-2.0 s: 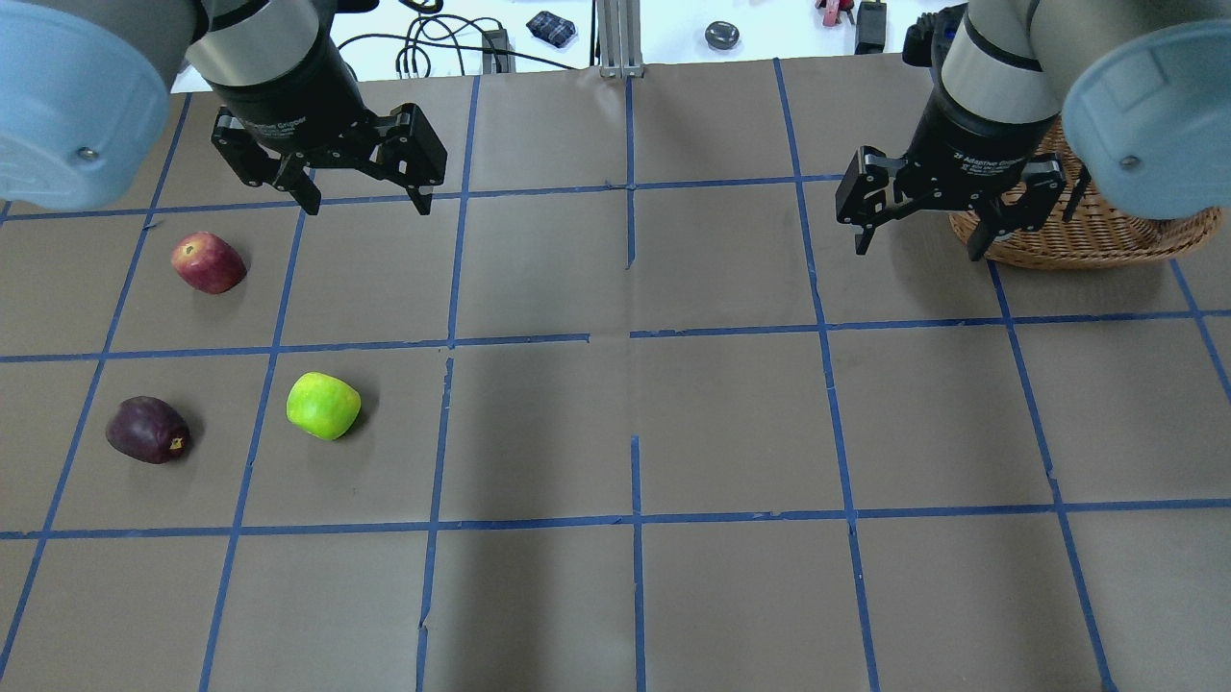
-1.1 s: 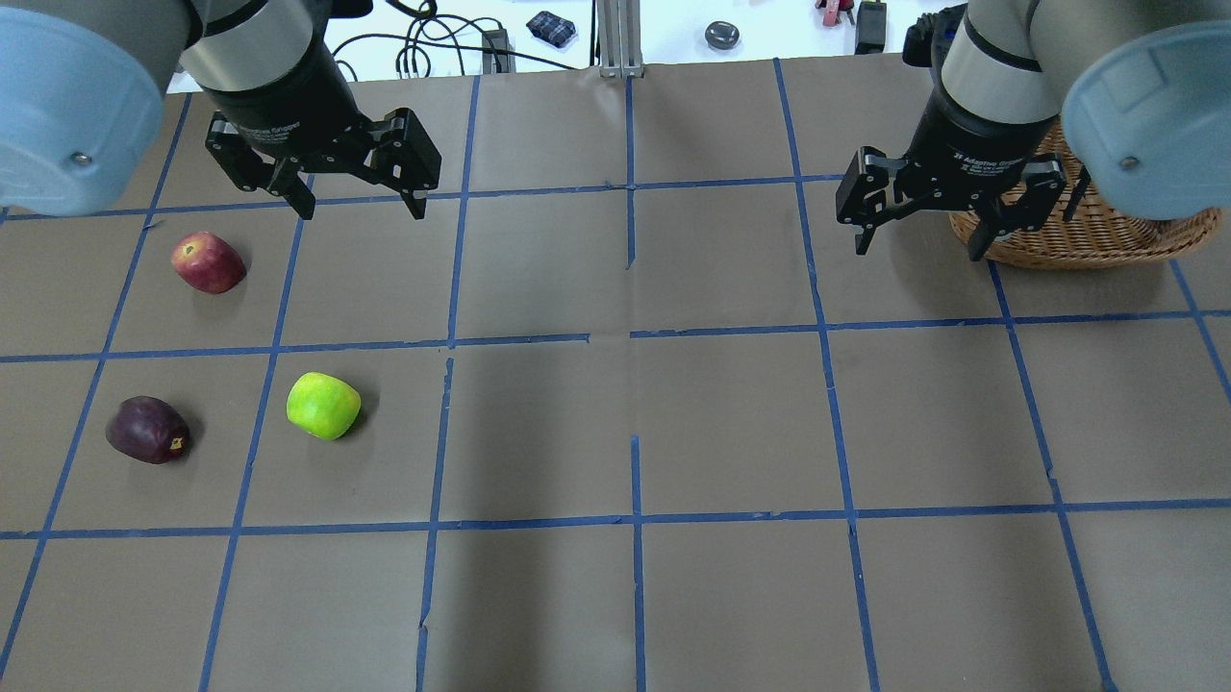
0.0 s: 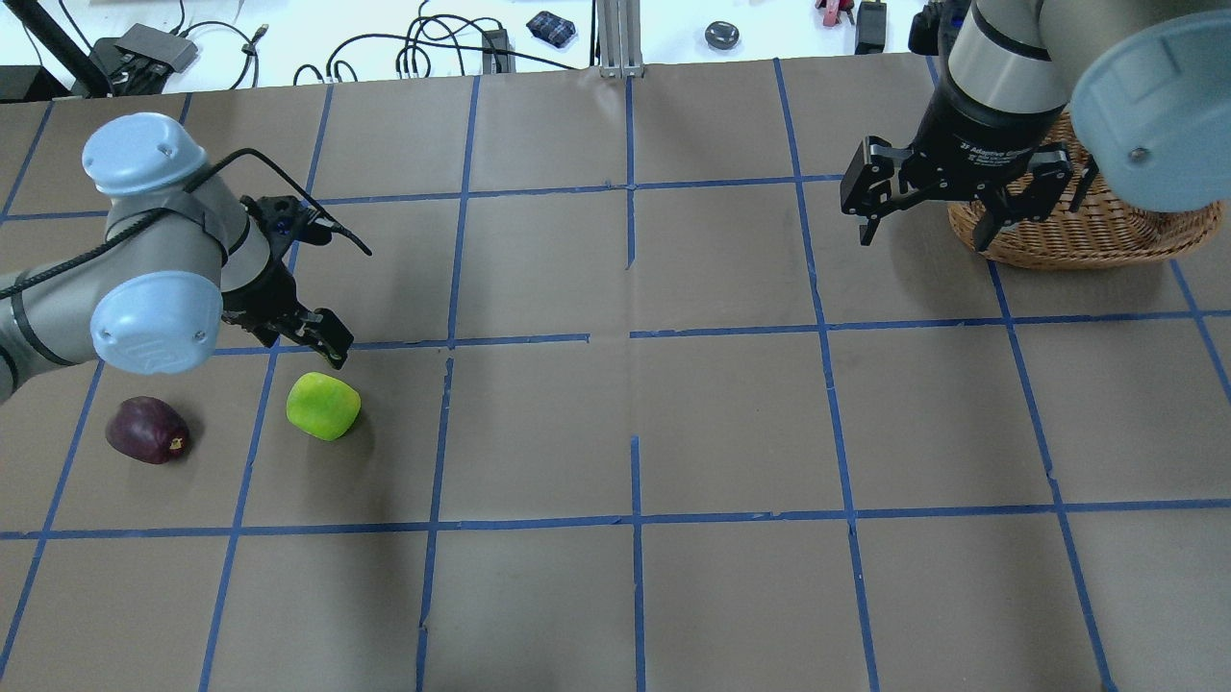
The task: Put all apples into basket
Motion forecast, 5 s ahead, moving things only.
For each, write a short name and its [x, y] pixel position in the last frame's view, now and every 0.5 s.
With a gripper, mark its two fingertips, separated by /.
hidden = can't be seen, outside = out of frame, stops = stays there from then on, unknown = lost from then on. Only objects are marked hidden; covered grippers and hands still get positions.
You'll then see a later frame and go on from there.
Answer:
green apple: [323, 406] [321, 406] [324, 408] [327, 411] [375, 358] [460, 321] [538, 327] [615, 332] stops
robot's left gripper: [277, 340]/[340, 359] [297, 379]/[354, 397] [302, 391]/[358, 409] [308, 409]/[361, 425] [342, 369]/[399, 364] [447, 323]/[505, 305] [558, 328]/[614, 304] [595, 348]/[649, 324] [594, 335]/[655, 307] [526, 311]/[592, 284] [354, 300]/[431, 295]
robot's right gripper: [867, 238]/[971, 243] [871, 243]/[976, 247] [870, 245]/[974, 250] [870, 248]/[974, 253] [871, 246]/[975, 251] [893, 229]/[996, 237] [910, 227]/[1013, 237] [910, 231]/[1013, 240] [905, 251]/[1006, 259] [863, 258]/[961, 266] [753, 260]/[842, 261]

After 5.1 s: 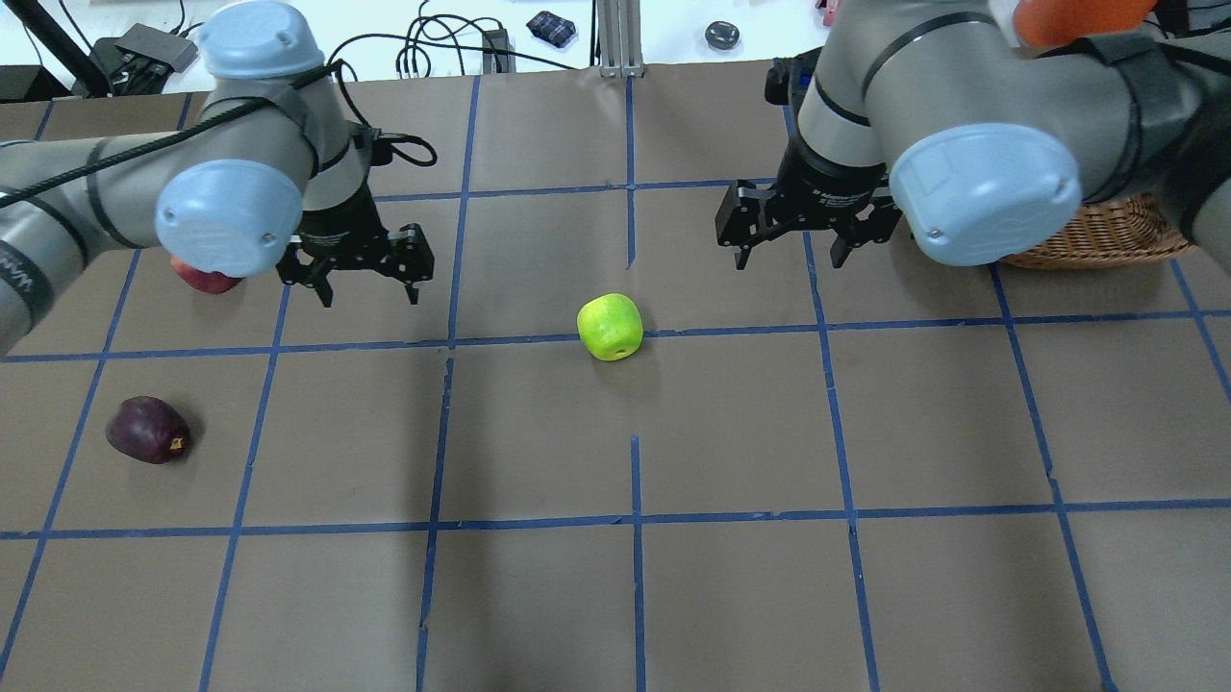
green apple: [610, 327] [610, 327] [610, 327] [610, 327] [631, 315] [750, 245] [870, 175] [984, 144] [1091, 161] [1146, 171] [1148, 183]
dark purple apple: [148, 429] [148, 429] [148, 429] [148, 429] [159, 423] [222, 383] [284, 342] [382, 316] [524, 310] [598, 313] [624, 328]
robot's left gripper: [335, 300]/[413, 297] [159, 315]/[237, 322] [101, 367]/[164, 381] [131, 403]/[182, 429] [134, 415]/[180, 446] [144, 399]/[192, 423] [229, 325]/[292, 336] [389, 309]/[454, 295] [520, 298]/[579, 271] [580, 336]/[636, 308] [590, 332]/[648, 302]
robot's right gripper: [744, 262]/[832, 261] [662, 277]/[741, 267] [589, 293]/[659, 282] [574, 322]/[640, 312] [577, 332]/[642, 322] [598, 310]/[658, 302] [786, 167]/[855, 167] [1011, 132]/[1084, 129] [1058, 156]/[1126, 147] [1114, 178]/[1182, 166] [1116, 183]/[1191, 170]

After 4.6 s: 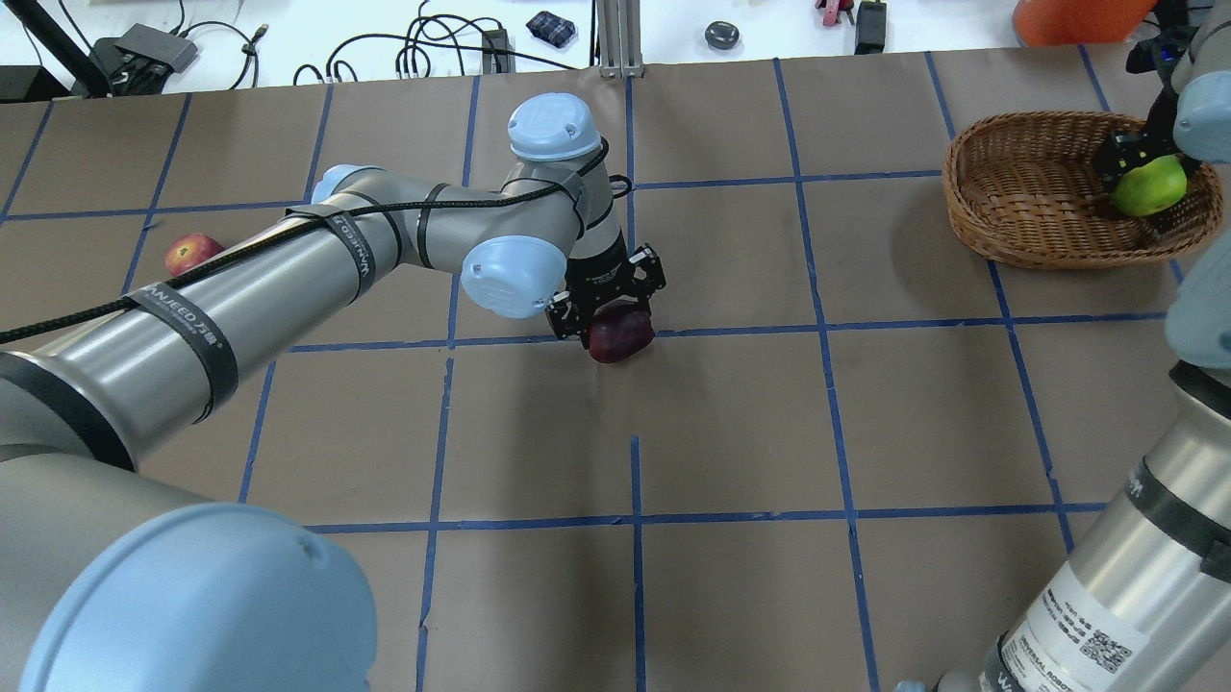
dark purple apple: [619, 331] [625, 327] [631, 323] [631, 323] [631, 323] [631, 323] [631, 323] [631, 323] [636, 319] [647, 289] [658, 259]
red apple: [200, 263] hidden hidden [200, 263] [198, 265] [196, 265] [196, 265] [197, 265] [202, 265] [247, 257] [293, 249]
robot's left gripper: [587, 341]/[641, 313] [584, 324]/[643, 291] [537, 286]/[600, 254] [386, 232]/[456, 214] [234, 210]/[300, 209] [144, 225]/[203, 237] [135, 249]/[190, 262] [158, 262]/[210, 270] [177, 257]/[224, 262] [198, 249]/[239, 252] [265, 248]/[312, 239]
robot's right gripper: [1114, 183]/[1184, 170] [1113, 177]/[1188, 164] [1041, 147]/[1118, 130] [862, 155]/[937, 144] [689, 226]/[762, 218] [609, 280]/[681, 276] [591, 301]/[660, 295] [603, 309]/[669, 302] [604, 317]/[670, 310] [604, 320]/[667, 314] [616, 268]/[678, 267]

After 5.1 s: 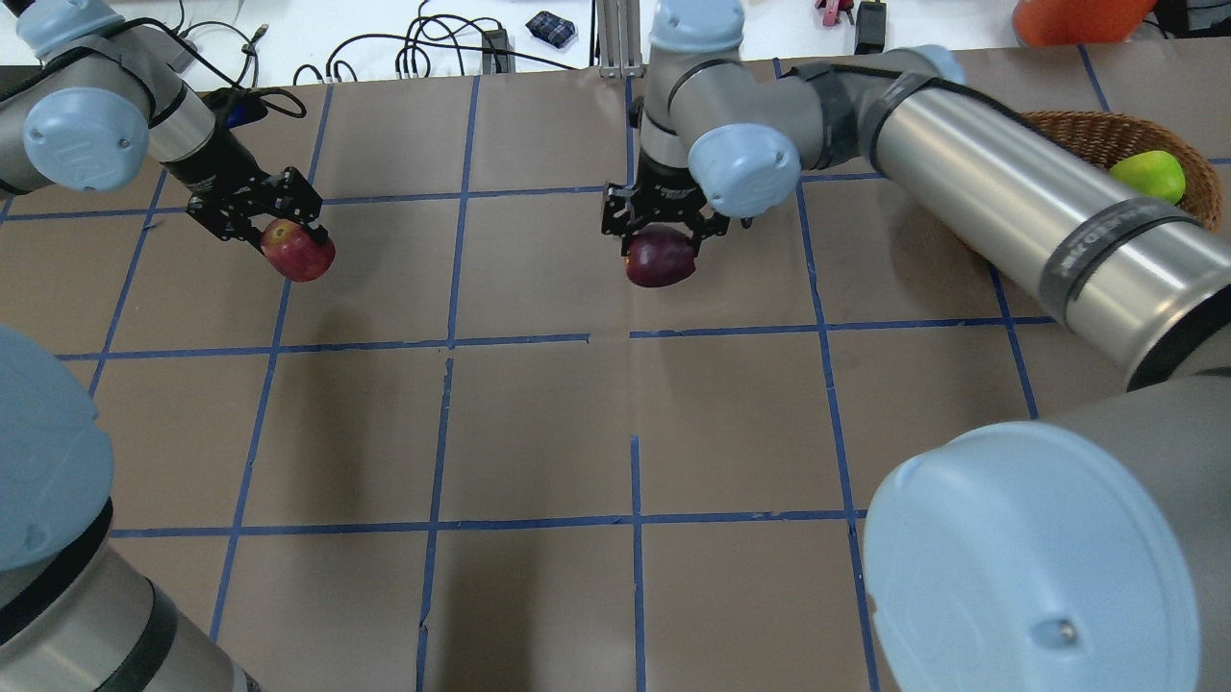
dark purple apple: [660, 256] [814, 227] [968, 199] [1084, 183] stops
red apple: [298, 248] [415, 278] [532, 308] [618, 333] stops
robot's left gripper: [275, 251]/[322, 240] [393, 276]/[445, 257] [539, 310]/[590, 284] [596, 345]/[642, 315] [566, 313]/[625, 278] [470, 279]/[545, 257] [374, 257]/[465, 242] [319, 228]/[413, 208] [294, 213]/[391, 199] [292, 207]/[388, 203] [286, 184]/[383, 180]
robot's right gripper: [629, 254]/[691, 254] [851, 139]/[919, 137] [1016, 156]/[1083, 150] [1051, 179]/[1115, 170] [1059, 192]/[1125, 184] [1060, 178]/[1132, 168] [925, 150]/[1003, 146] [707, 213]/[786, 218] [604, 292]/[677, 297] [589, 321]/[658, 325] [590, 331]/[656, 335]

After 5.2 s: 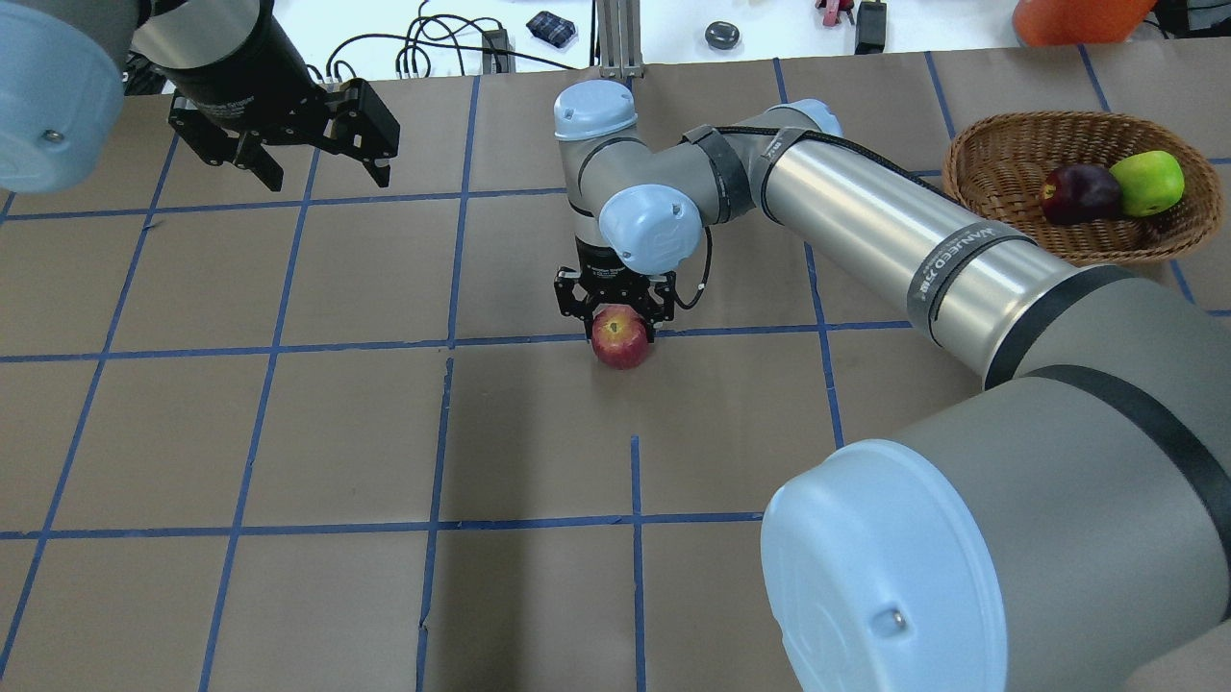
red apple: [619, 336] [636, 301] [722, 223] [943, 161] [1104, 136] [1150, 150] [1155, 159] [1139, 195] [1130, 221] stops
robot's right gripper: [593, 334]/[654, 338] [609, 300]/[663, 306] [736, 187]/[798, 196] [945, 138]/[1011, 135] [1077, 133]/[1140, 126] [1127, 153]/[1187, 145] [1118, 165]/[1177, 157] [1114, 167]/[1185, 158] [1128, 154]/[1205, 144] [1089, 111]/[1181, 103] [988, 145]/[1094, 140]

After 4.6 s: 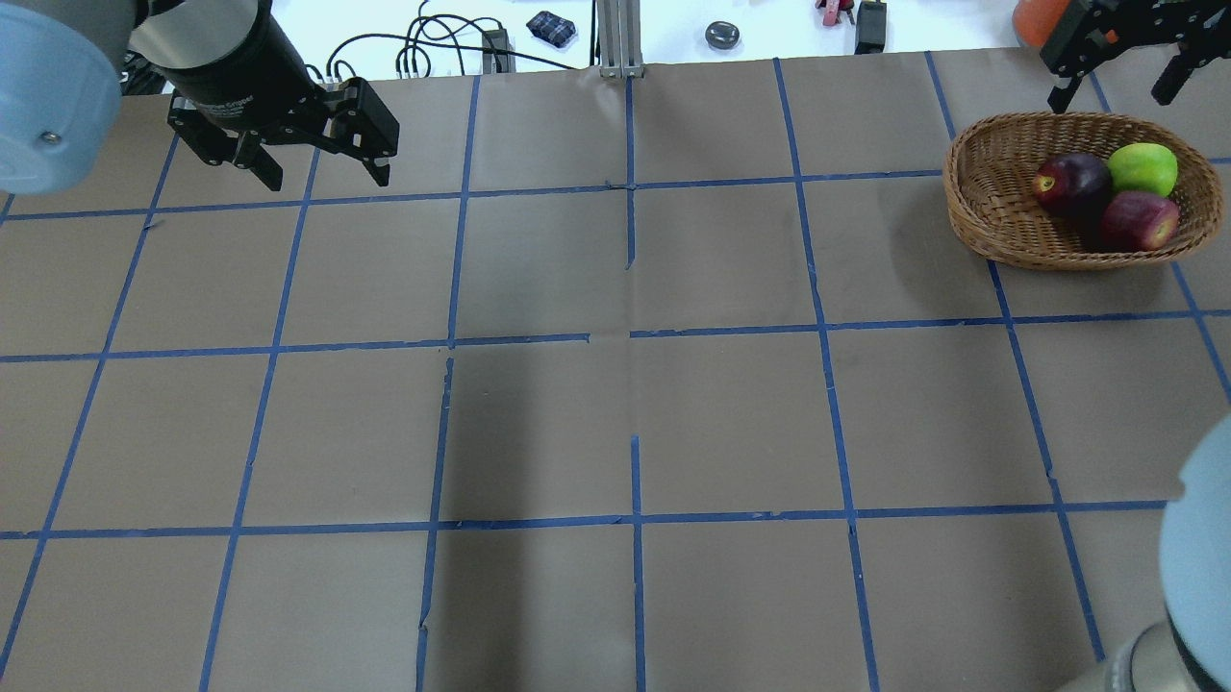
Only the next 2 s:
robot's right gripper: [1061, 108]/[1157, 100] [955, 172]/[1065, 169] [893, 261]/[1007, 258] [895, 271]/[1010, 269] [882, 236]/[994, 236]

